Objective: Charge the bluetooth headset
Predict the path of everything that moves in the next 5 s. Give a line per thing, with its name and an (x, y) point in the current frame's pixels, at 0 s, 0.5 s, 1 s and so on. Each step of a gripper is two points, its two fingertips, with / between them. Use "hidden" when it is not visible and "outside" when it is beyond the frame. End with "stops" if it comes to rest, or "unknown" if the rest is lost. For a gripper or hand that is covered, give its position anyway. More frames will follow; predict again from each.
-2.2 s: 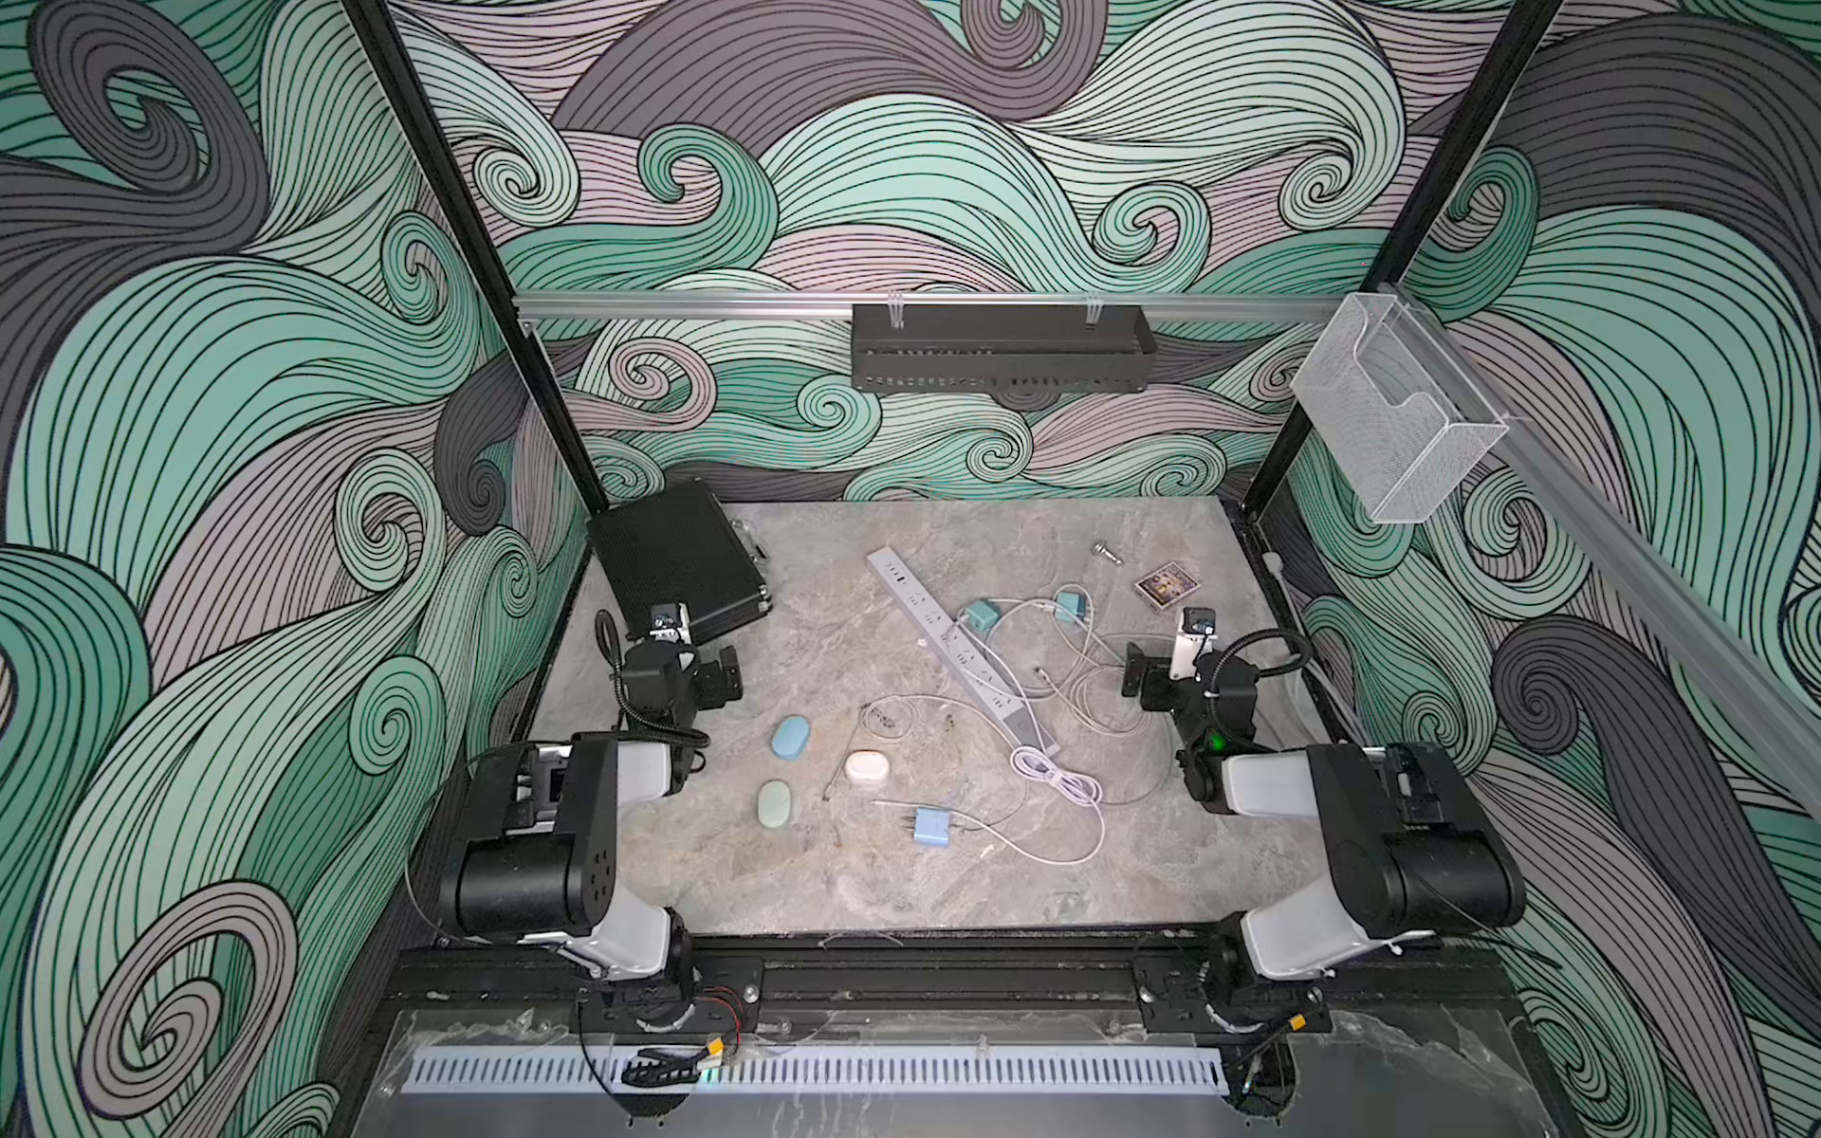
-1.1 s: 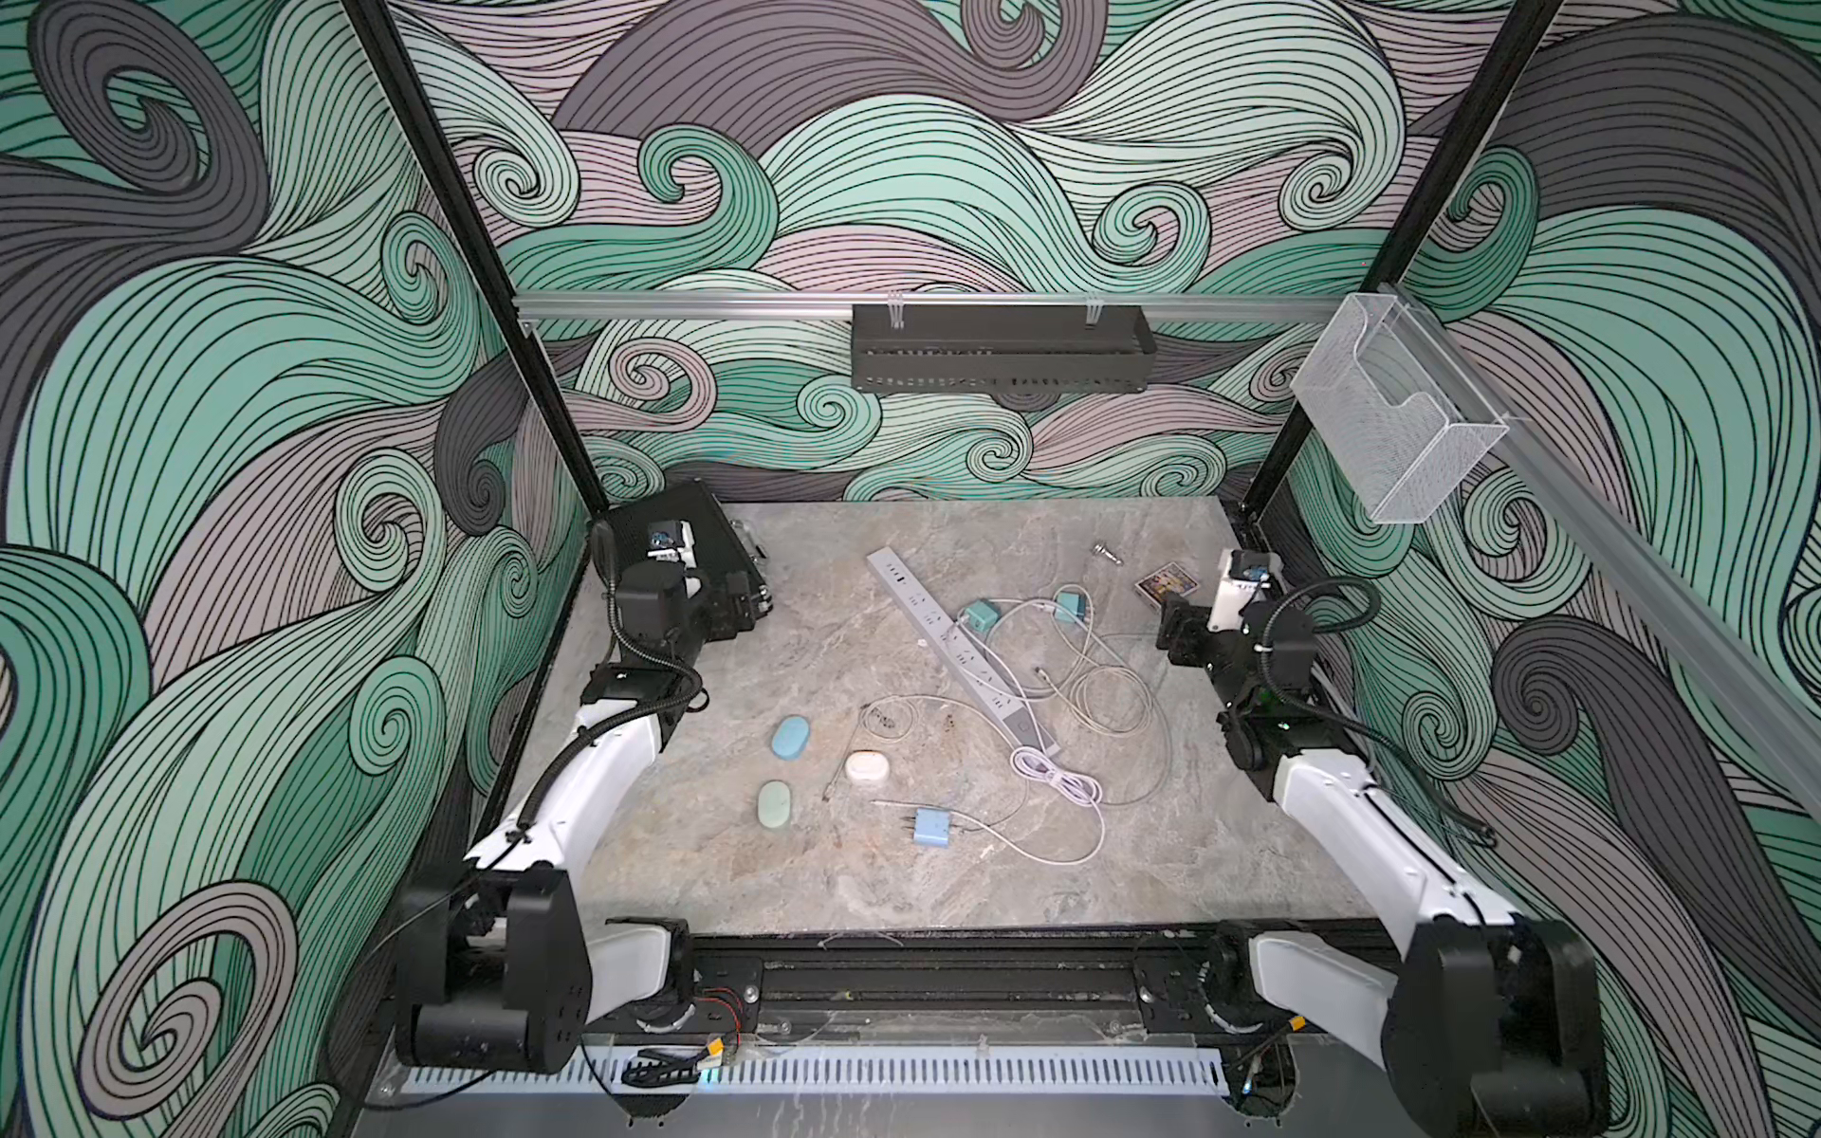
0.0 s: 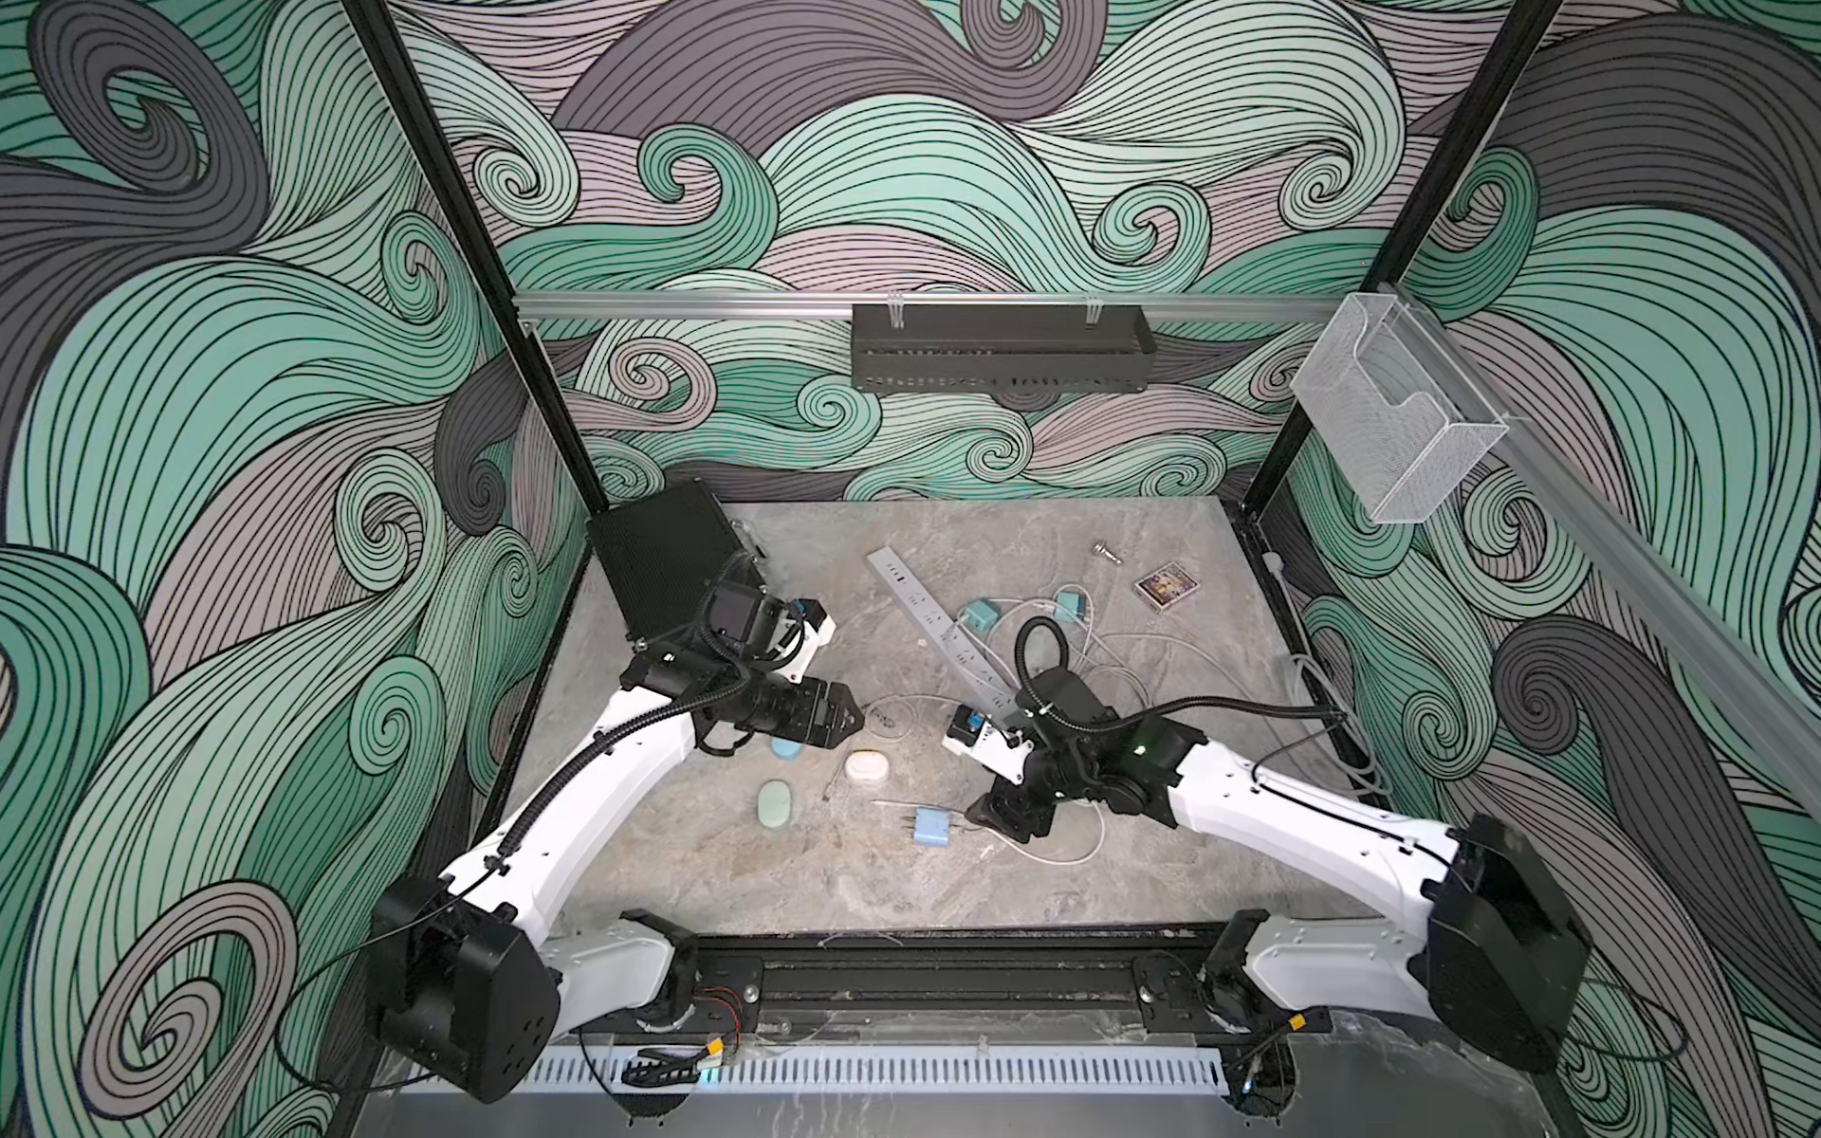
light blue charger plug: (930, 828) (930, 828) (930, 828) (930, 828) (930, 825) (928, 797) (933, 777) (938, 763) (941, 756) (950, 700) (961, 648)
robot's left gripper: (809, 713)/(861, 723) (817, 777)/(863, 772) (811, 790)/(859, 781) (809, 791)/(858, 781) (818, 787)/(865, 774) (872, 746)/(901, 732) (893, 747)/(916, 738) (905, 758)/(926, 751) (924, 752)/(935, 747) (935, 699)/(946, 693) (945, 643)/(955, 635)
robot's right gripper: (969, 817)/(985, 770) (938, 845)/(945, 793) (925, 842)/(932, 792) (926, 848)/(931, 805) (928, 842)/(931, 811) (924, 810)/(927, 774) (932, 785)/(936, 750) (926, 775)/(931, 740) (928, 771)/(933, 736) (954, 736)/(974, 690) (980, 684)/(995, 688)

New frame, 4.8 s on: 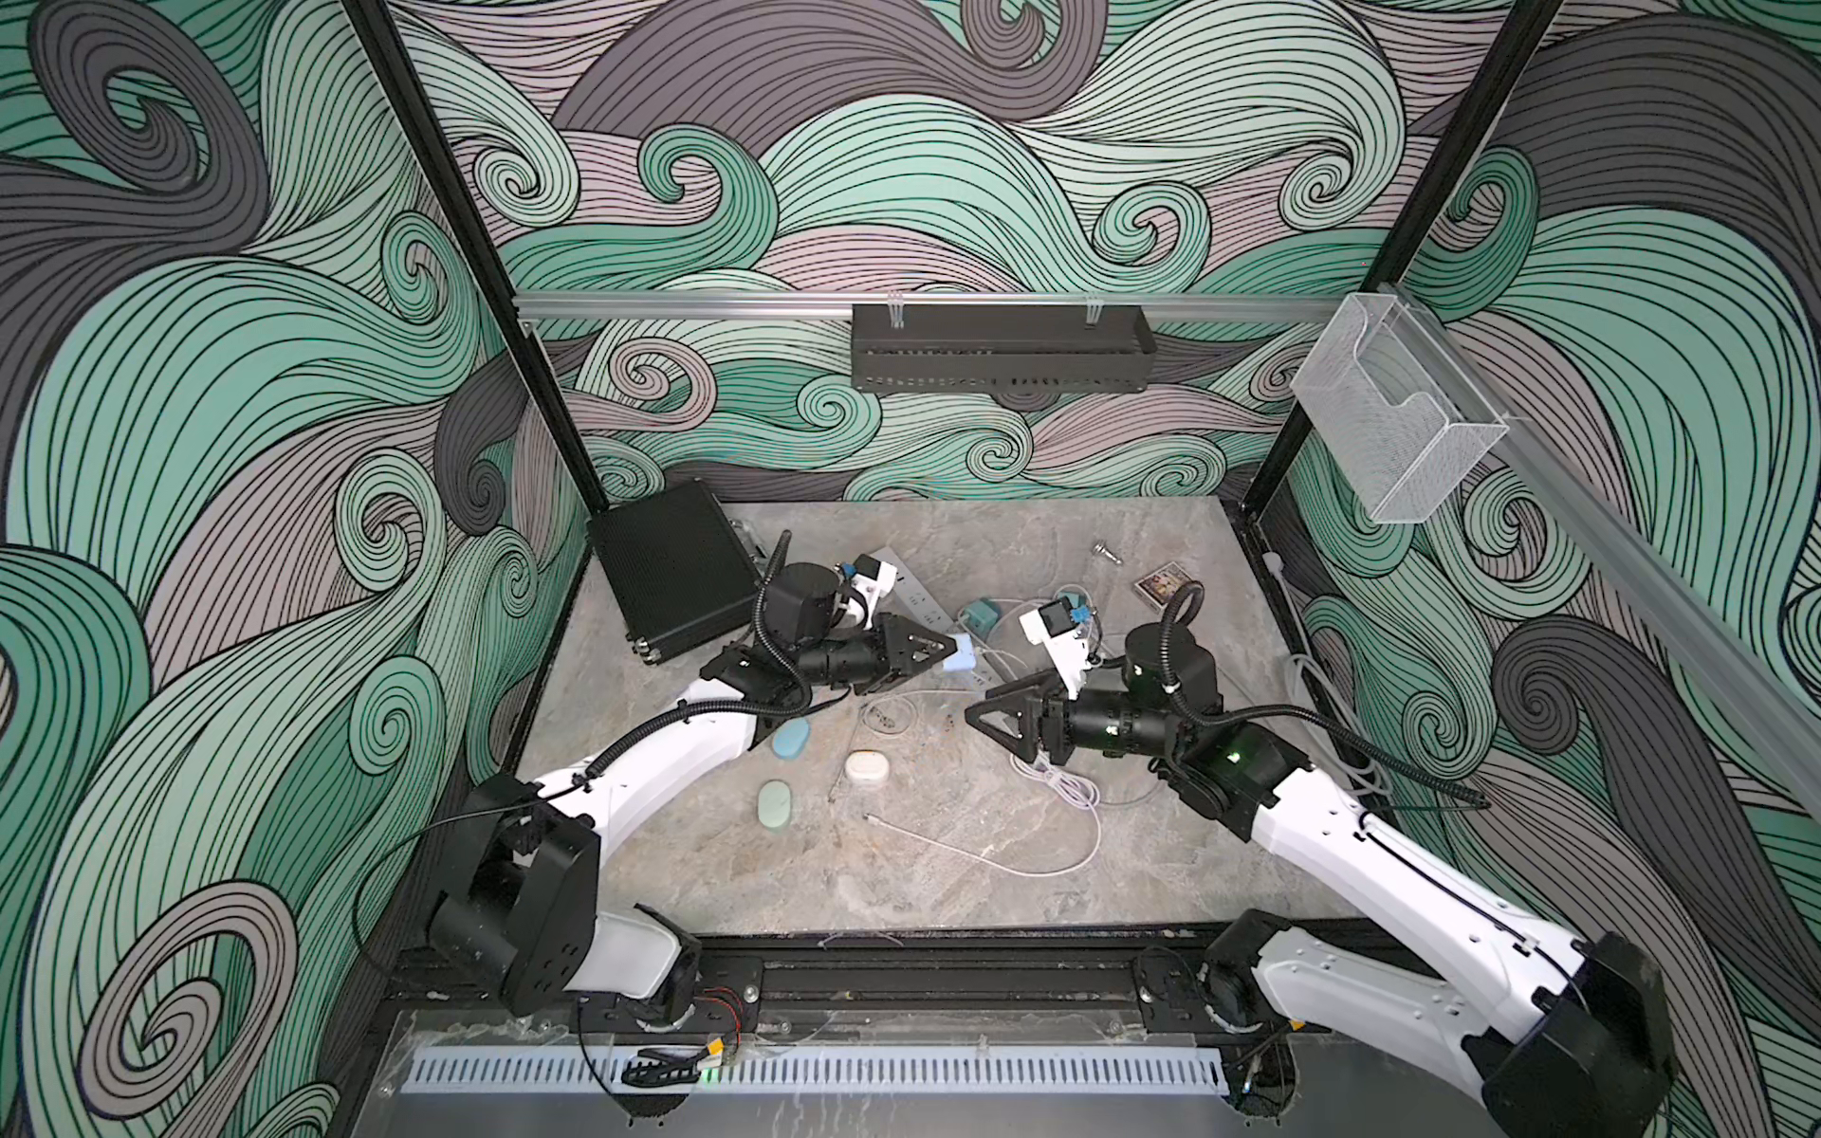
light blue charger plug: (959, 654) (965, 637) (973, 637) (976, 634) (983, 637) (994, 630) (1010, 615) hidden hidden hidden hidden
robot's left gripper: (943, 655)/(953, 648) (947, 641)/(956, 632) (960, 643)/(967, 632) (964, 640)/(970, 627) (973, 644)/(978, 631) (956, 641)/(968, 613) (859, 650)/(894, 636) (804, 663)/(848, 656) stops
robot's right gripper: (966, 714)/(985, 698) (987, 652)/(997, 671) (989, 633)/(994, 651) (990, 629)/(994, 648) (984, 619)/(986, 632) (1003, 615)/(1007, 624) (1012, 595)/(1026, 596) (933, 578)/(947, 571) (904, 566)/(917, 556) (912, 580)/(925, 570) (911, 582)/(923, 572)

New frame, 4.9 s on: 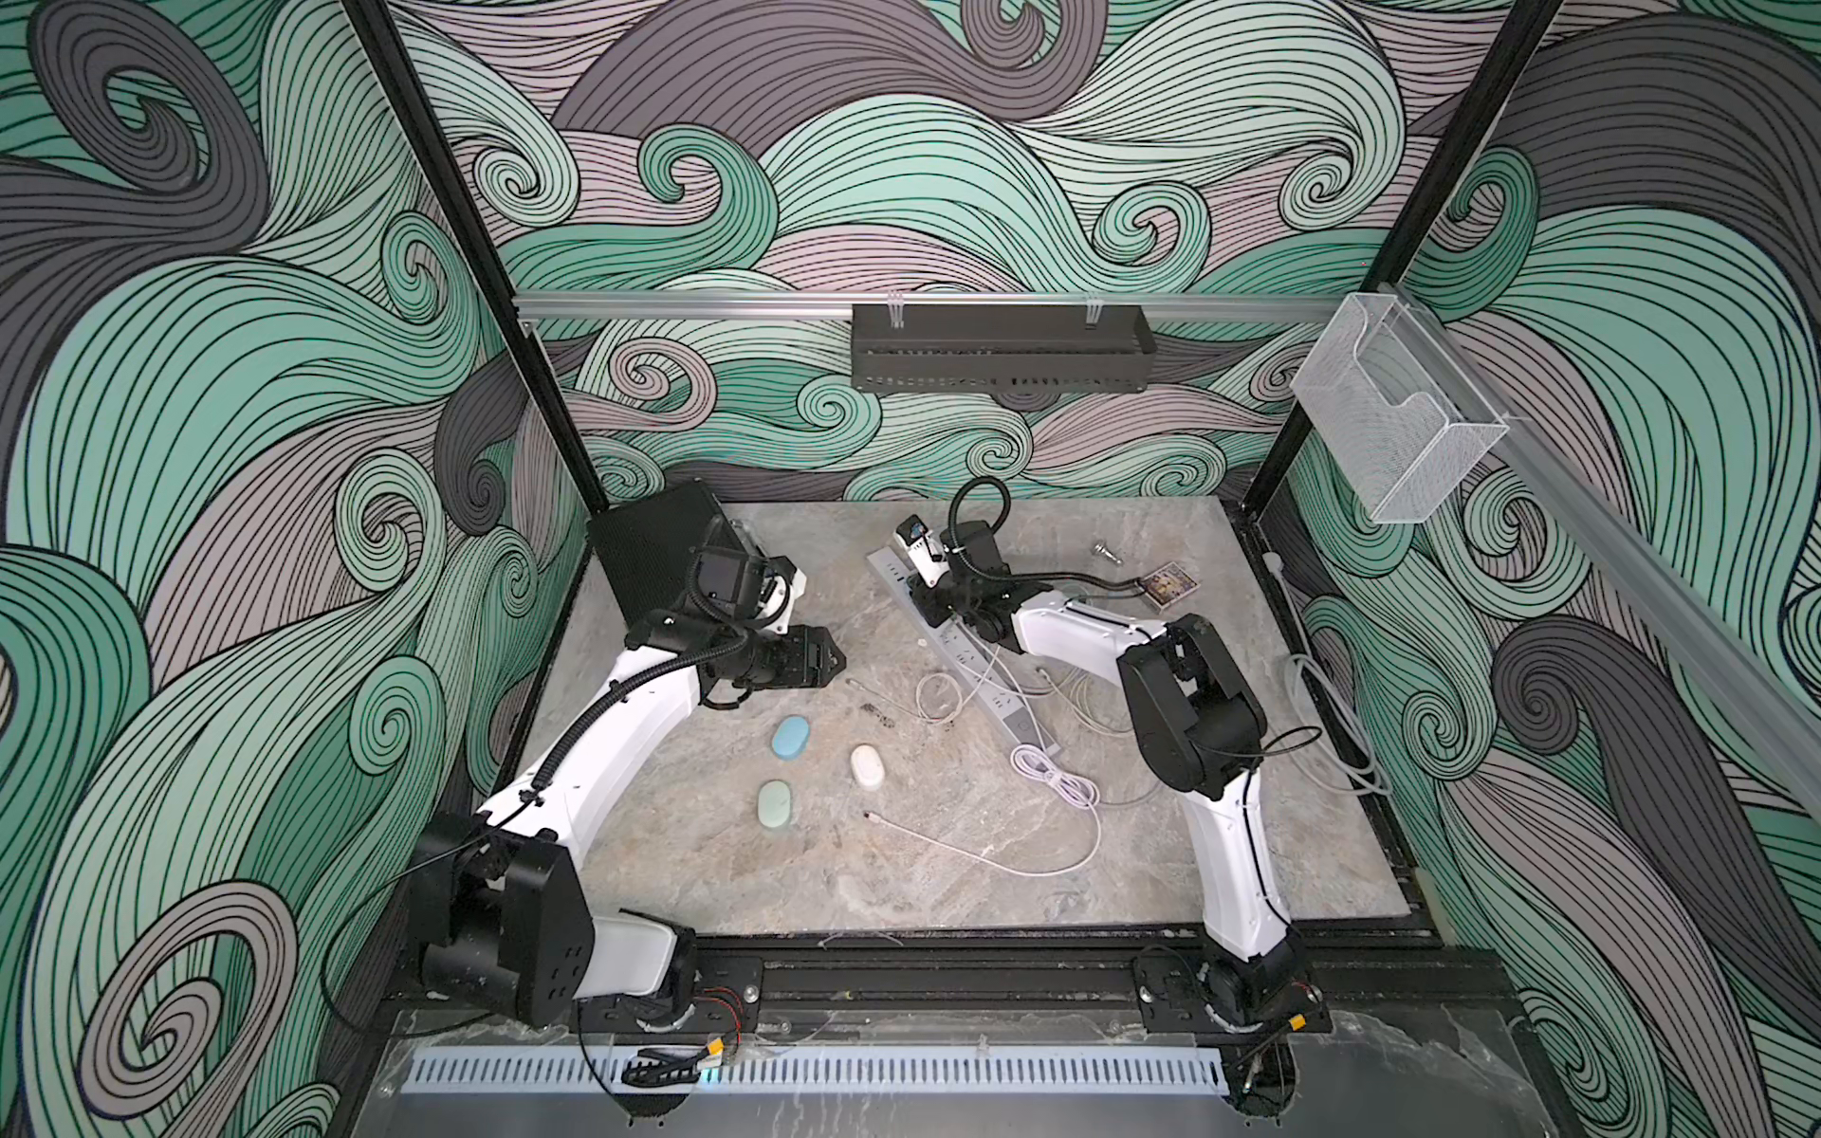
robot's right gripper: (912, 581)/(924, 571) (906, 581)/(918, 571) (907, 583)/(918, 572) (911, 583)/(923, 572) (909, 585)/(921, 574) (921, 583)/(932, 572) (918, 586)/(930, 575) (940, 619)/(952, 607) (931, 623)/(954, 604) (981, 567)/(1004, 562) (977, 583)/(989, 573)

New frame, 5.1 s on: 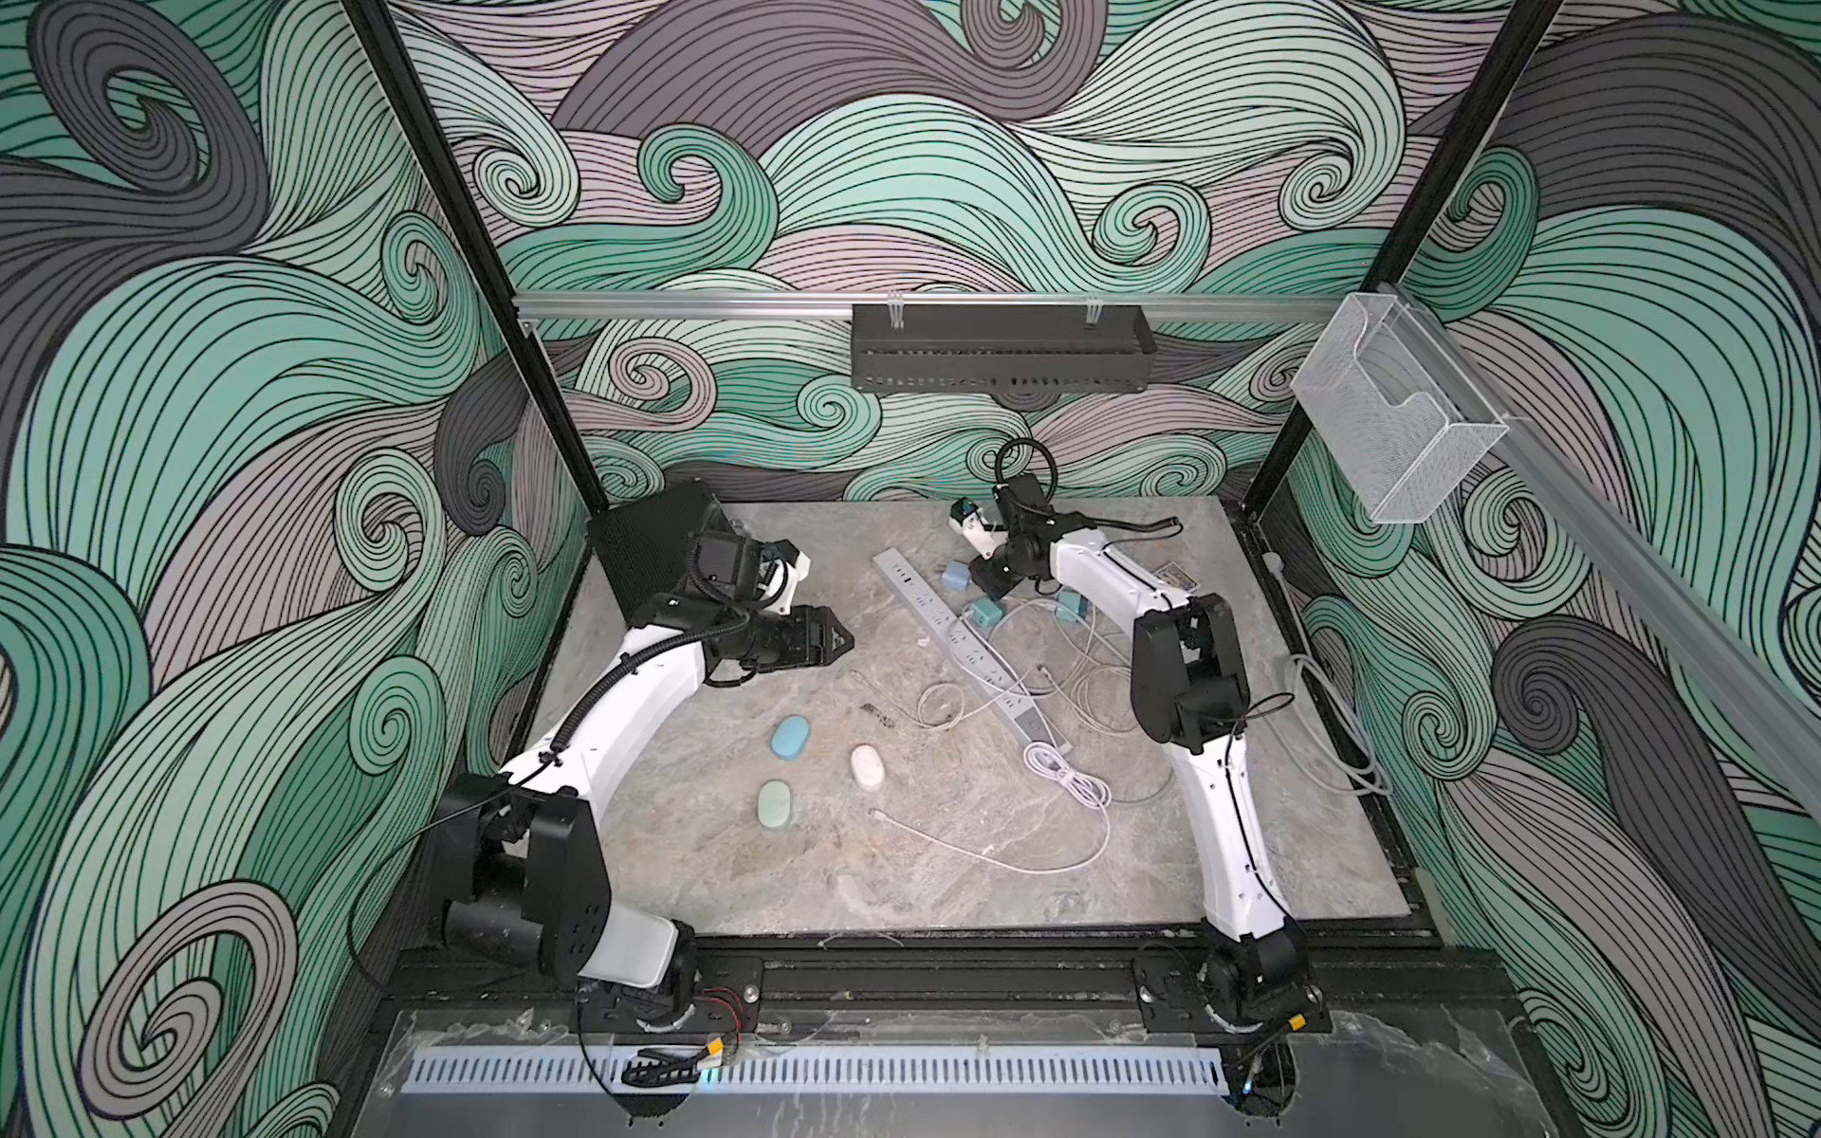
robot's left gripper: (810, 648)/(850, 642) (810, 650)/(850, 643) (810, 653)/(851, 647) (831, 606)/(871, 595) (883, 563)/(904, 545) (923, 586)/(939, 572) (938, 578)/(943, 572) (942, 573)/(947, 567) stops

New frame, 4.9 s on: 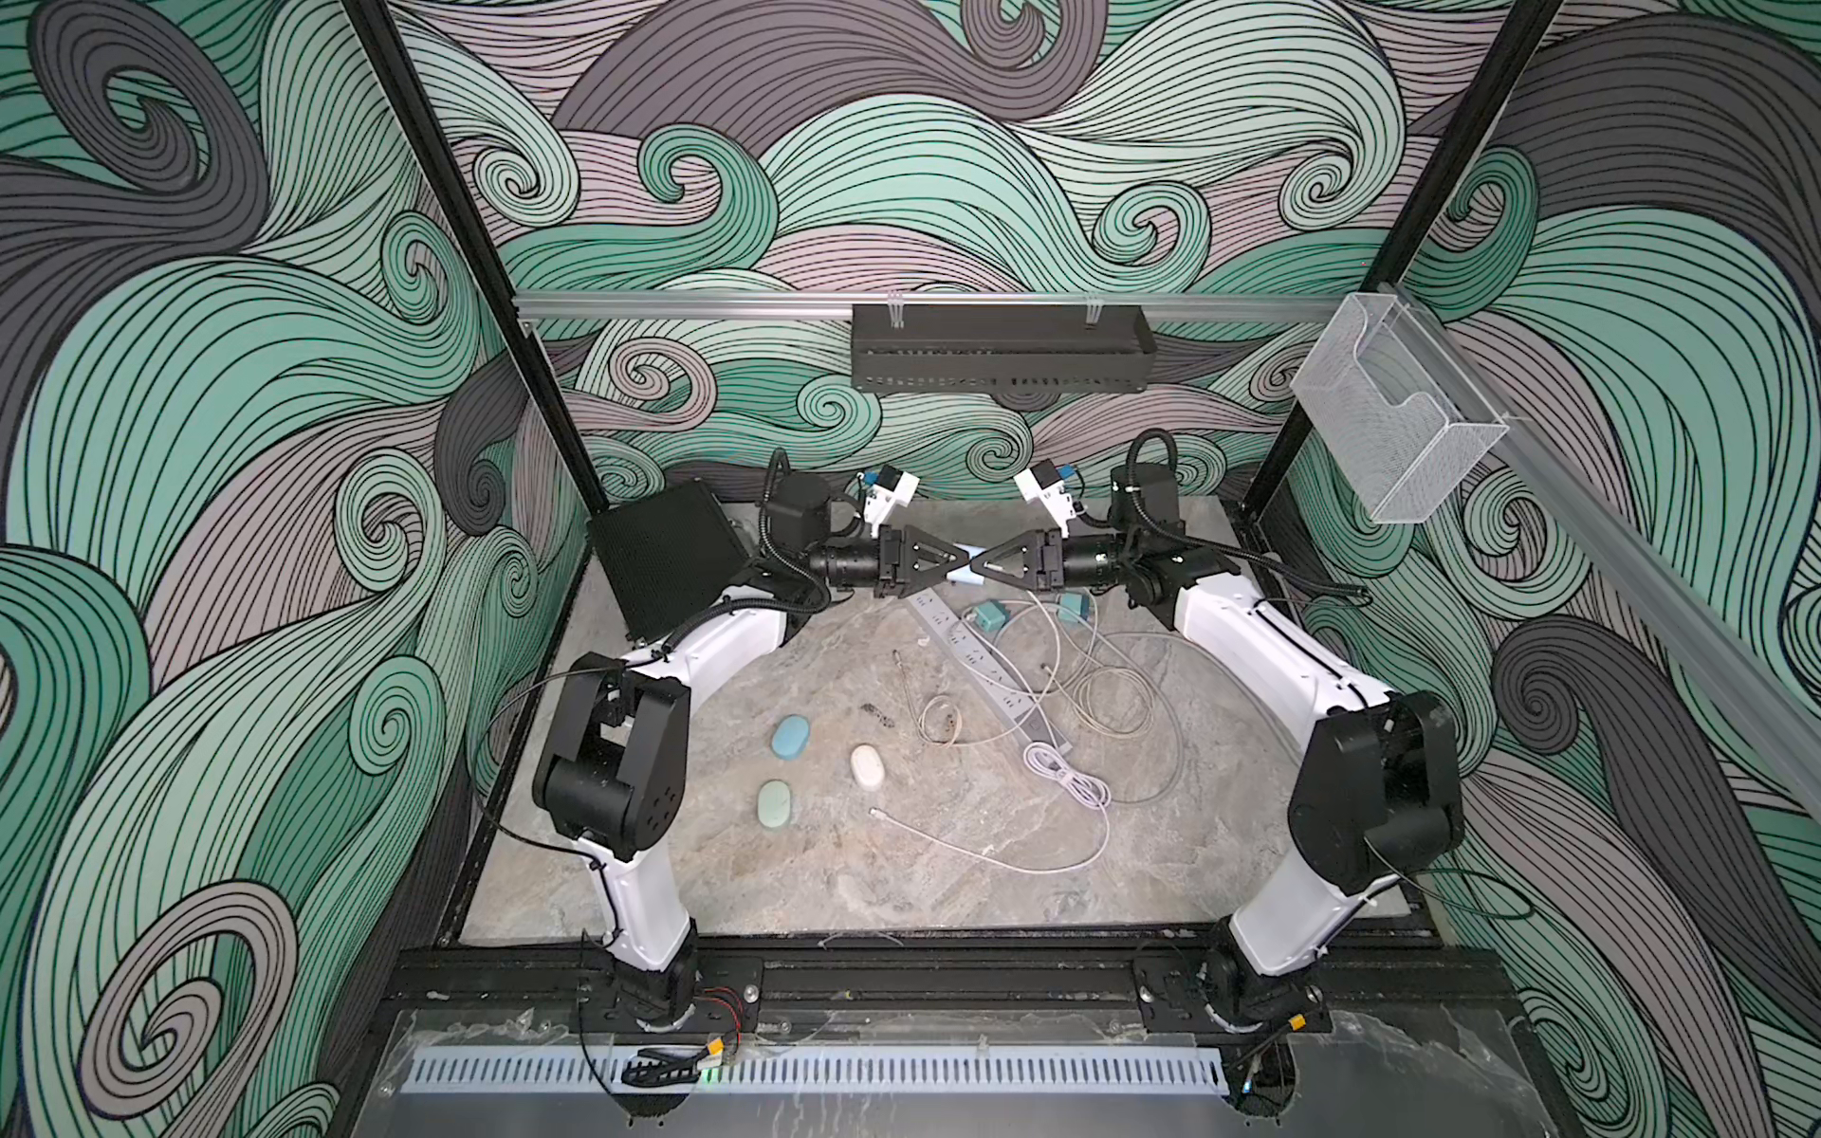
light blue charger plug: (967, 563) (964, 571) (960, 579) hidden (959, 626) (976, 659) (1018, 655) (1022, 664) (1016, 700) (1011, 700) (1026, 692)
robot's left gripper: (958, 569)/(965, 559) (865, 565)/(892, 557) (833, 628)/(870, 627) (834, 637)/(872, 638) stops
robot's right gripper: (972, 565)/(976, 567) (999, 554)/(1010, 554) (962, 577)/(977, 572) (954, 597)/(968, 589) (955, 628)/(968, 620) (972, 661)/(985, 652) (1012, 657)/(1025, 646) (1016, 662)/(1031, 652) (1006, 709)/(1019, 698) (1002, 700)/(1016, 689) (1020, 688)/(1033, 678)

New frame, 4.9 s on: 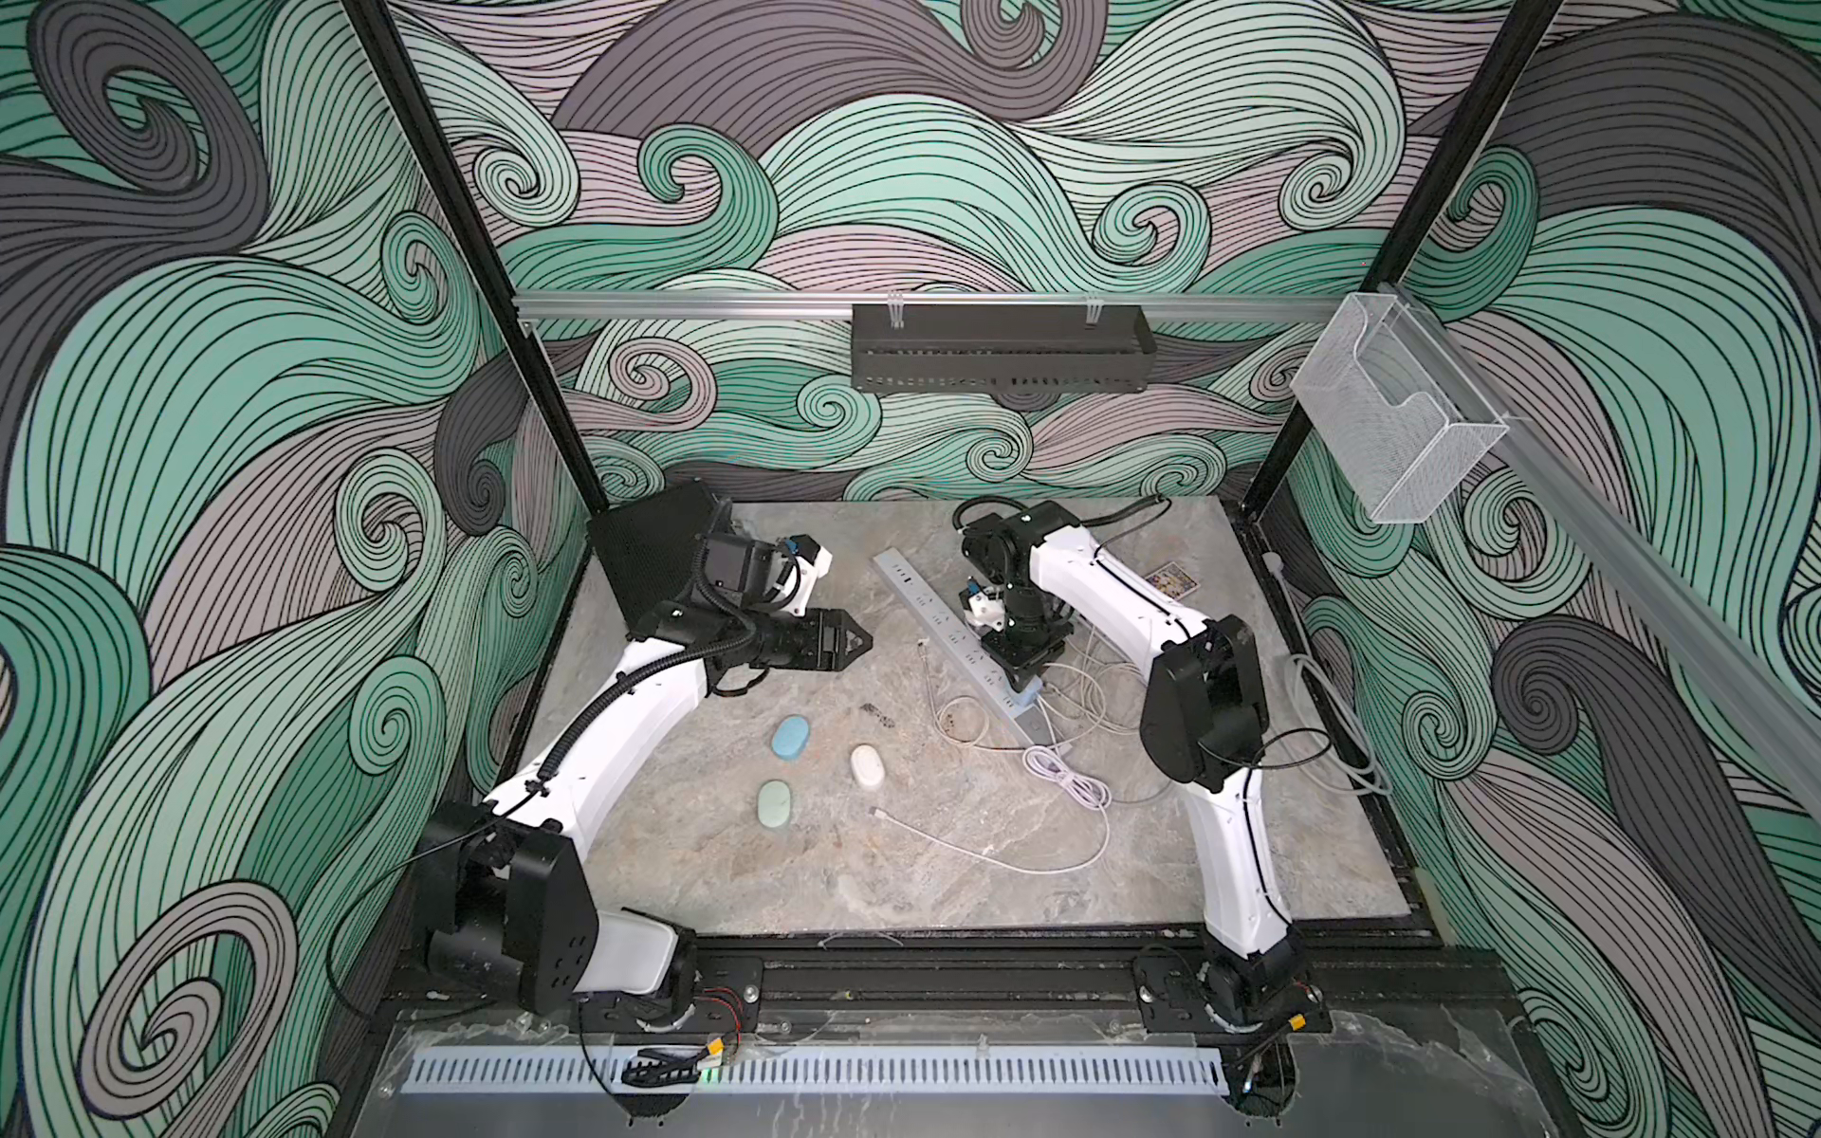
light blue charger plug: (1027, 691) (1019, 694) (1017, 696) (1016, 697) (1016, 697) (1002, 690) (987, 686) stops
robot's right gripper: (1019, 688)/(1033, 678) (1012, 690)/(1026, 680) (1011, 692)/(1025, 682) (1010, 695)/(1024, 685) (1007, 701)/(1022, 691) (999, 691)/(1013, 682) (971, 653)/(1005, 634) (998, 600)/(1035, 597) (985, 582)/(1022, 595) (983, 586)/(1018, 604) (982, 592)/(1013, 610)

